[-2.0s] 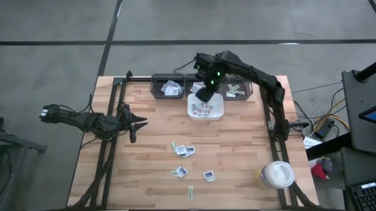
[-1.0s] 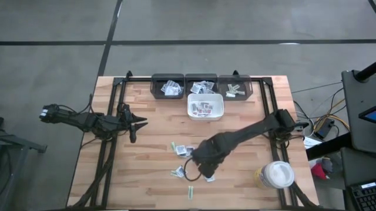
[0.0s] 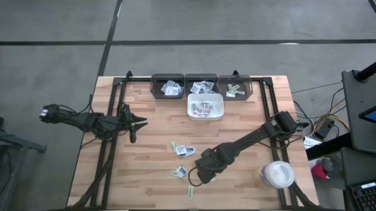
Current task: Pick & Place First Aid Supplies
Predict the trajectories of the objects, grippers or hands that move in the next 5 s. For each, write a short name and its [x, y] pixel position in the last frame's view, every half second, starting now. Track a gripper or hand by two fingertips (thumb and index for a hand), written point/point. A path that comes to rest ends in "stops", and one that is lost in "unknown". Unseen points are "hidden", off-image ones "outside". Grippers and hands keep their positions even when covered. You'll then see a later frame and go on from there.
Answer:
robot's right gripper: [211, 174]/[215, 172] [211, 175]/[215, 172] [212, 176]/[216, 173] [210, 176]/[214, 174] [209, 176]/[212, 174] [213, 174]/[213, 174] [218, 170]/[218, 170] [221, 162]/[221, 162] [221, 163]/[222, 162] [219, 165]/[222, 163] [220, 168]/[221, 167]

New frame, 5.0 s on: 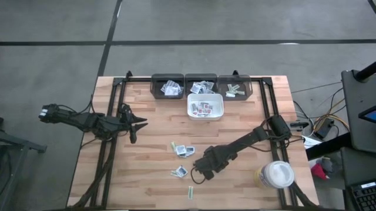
robot's right gripper: [220, 168]/[221, 167] [218, 164]/[218, 164] [195, 117]/[195, 117] [204, 78]/[204, 78] [206, 78]/[206, 78] [205, 82]/[205, 82] [205, 83]/[205, 81] [205, 88]/[206, 86] [195, 108]/[196, 107] [188, 136]/[188, 135] [187, 146]/[187, 145]

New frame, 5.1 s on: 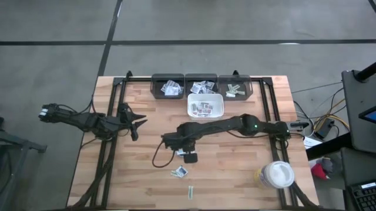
robot's right gripper: [188, 147]/[187, 145] [186, 150]/[185, 146] [190, 151]/[190, 147] [192, 150]/[192, 149] [198, 152]/[198, 152] [175, 152]/[175, 152] [175, 100]/[175, 100] [201, 78]/[201, 78] [205, 81]/[205, 81] [204, 84]/[205, 82] [202, 88]/[204, 86]

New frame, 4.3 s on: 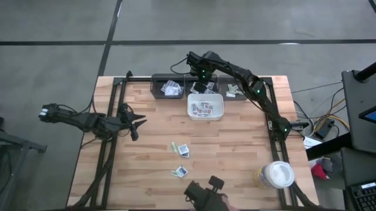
robot's left gripper: [146, 117]/[147, 120] [146, 117]/[147, 120] [146, 117]/[147, 120] [146, 117]/[147, 121] [147, 120]/[148, 123] [146, 126]/[146, 129] [146, 129]/[145, 133] stops
robot's right gripper: [204, 83]/[204, 83] [206, 84]/[208, 82] [196, 100]/[197, 99] [188, 134]/[188, 134] [180, 147]/[180, 147] [181, 149]/[181, 148] [181, 148]/[181, 144] [185, 149]/[185, 145] [185, 148]/[185, 147] [187, 147]/[187, 147] [187, 149]/[187, 149]

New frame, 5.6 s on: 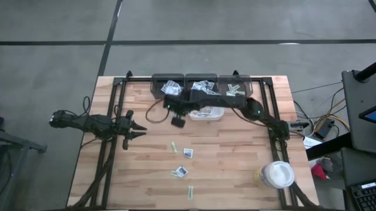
operator's hand: outside [212, 209]/[216, 202] [224, 199]/[226, 190] [226, 201]/[228, 192] [227, 203]/[229, 193] outside outside outside outside outside outside
robot's right gripper: [179, 111]/[179, 111] [198, 80]/[198, 80] [207, 78]/[207, 78] [211, 84]/[211, 84] [211, 84]/[211, 84] [213, 82]/[213, 78] [201, 90]/[202, 87] [192, 128]/[192, 126] [188, 145]/[189, 141] [189, 149]/[190, 145] [190, 150]/[190, 146]

